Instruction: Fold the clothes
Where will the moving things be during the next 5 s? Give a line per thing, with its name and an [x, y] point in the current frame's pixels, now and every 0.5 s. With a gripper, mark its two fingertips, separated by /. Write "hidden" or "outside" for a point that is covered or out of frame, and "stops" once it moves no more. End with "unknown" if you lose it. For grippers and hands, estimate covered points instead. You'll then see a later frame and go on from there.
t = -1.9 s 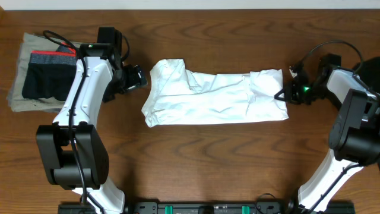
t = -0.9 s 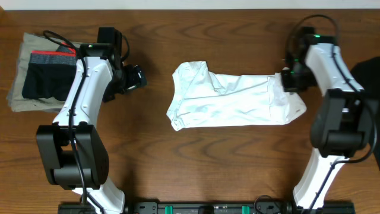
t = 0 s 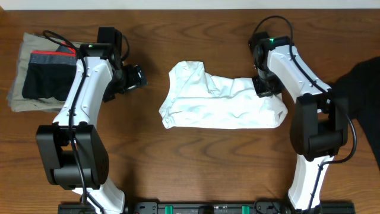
white garment: [221, 101] [221, 100] [216, 100] [213, 100] stops
robot's right gripper: [274, 95]/[274, 95] [277, 86]/[277, 86] [259, 89]/[259, 89] [239, 93]/[245, 91] [229, 89]/[237, 87] [247, 78]/[247, 78] [233, 79]/[233, 79] [240, 77]/[242, 77] [229, 111]/[230, 111] [233, 119]/[233, 119] [258, 97]/[261, 97]

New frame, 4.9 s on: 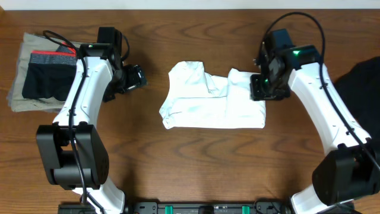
white garment: [212, 99] [212, 99] [213, 99] [217, 99] [227, 99] [232, 100] [232, 100] [232, 100] [232, 100] [231, 100] [227, 101]
robot's left gripper: [117, 95]/[143, 84] [117, 94]/[142, 84] [117, 94]/[143, 84] [117, 94]/[143, 84] [123, 93]/[148, 84] [143, 89]/[165, 83] [154, 97]/[174, 91] [175, 100]/[194, 94] [179, 102]/[197, 96] [194, 101]/[211, 96] [201, 101]/[210, 98]
robot's right gripper: [253, 96]/[262, 96] [250, 110]/[250, 110] [258, 119]/[258, 119] [266, 116]/[266, 116] [279, 108]/[284, 110] [275, 79]/[300, 86] stops

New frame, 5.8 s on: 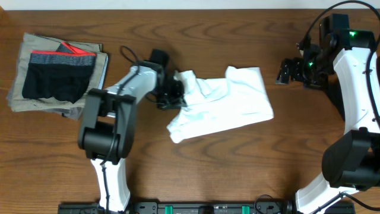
white garment: [221, 102] [203, 100] [185, 98] [192, 98] [199, 99] [203, 99] stops
robot's left gripper: [185, 104]/[185, 104] [153, 105]/[153, 105] [160, 88]/[161, 88] [196, 82]/[197, 82] [211, 89]/[212, 89] [221, 90]/[238, 93] [221, 82]/[244, 88] [227, 74]/[251, 84] [144, 41]/[174, 37] [77, 79]/[100, 59] [76, 81]/[99, 60]
robot's right gripper: [276, 80]/[302, 86] [275, 79]/[300, 84] [243, 94]/[264, 95] [233, 103]/[254, 104] [234, 104]/[256, 106] [241, 106]/[263, 108] [246, 107]/[269, 111] [256, 103]/[278, 111] [253, 72]/[273, 76] [199, 82]/[216, 83] [198, 86]/[214, 90]

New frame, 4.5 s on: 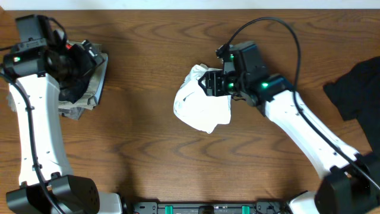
white garment: [203, 99] [203, 99] [203, 98] [208, 94] [213, 90] [215, 89] stops
robot's right gripper: [199, 82]/[216, 81] [198, 87]/[214, 90] [199, 82]/[209, 85] [223, 70]/[223, 70] [235, 65]/[236, 65] [248, 67]/[264, 70] [225, 74]/[241, 74] [217, 91]/[228, 91] [229, 94]/[239, 95] [241, 95]/[250, 95] [234, 71]/[245, 71]

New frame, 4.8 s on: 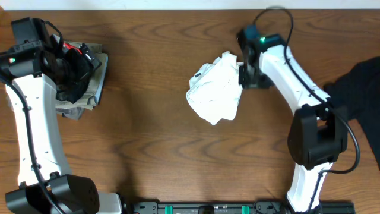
white garment: [216, 88] [216, 88] [217, 88] [219, 86] [222, 85] [224, 83] stops
robot's right gripper: [248, 84]/[258, 85] [219, 79]/[231, 79] [224, 71]/[234, 73] [237, 68]/[237, 68] [246, 64]/[260, 68] [227, 41]/[242, 43] [197, 94]/[207, 87] [198, 98]/[207, 91] [200, 97]/[206, 90] [204, 93]/[204, 93] [203, 86]/[203, 86]

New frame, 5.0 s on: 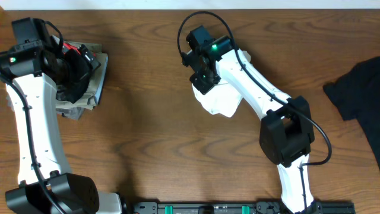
white garment: [223, 82] [225, 83] [232, 84] [237, 85] [240, 85] stops
robot's right gripper: [203, 86]/[203, 86] [216, 90]/[216, 90] [232, 95]/[232, 95] [250, 89]/[255, 87] [251, 84]/[257, 83] [223, 90]/[234, 86] [224, 93]/[233, 89] [229, 95]/[231, 95] [232, 90]/[232, 90] [246, 85]/[246, 85] [252, 88]/[252, 88]

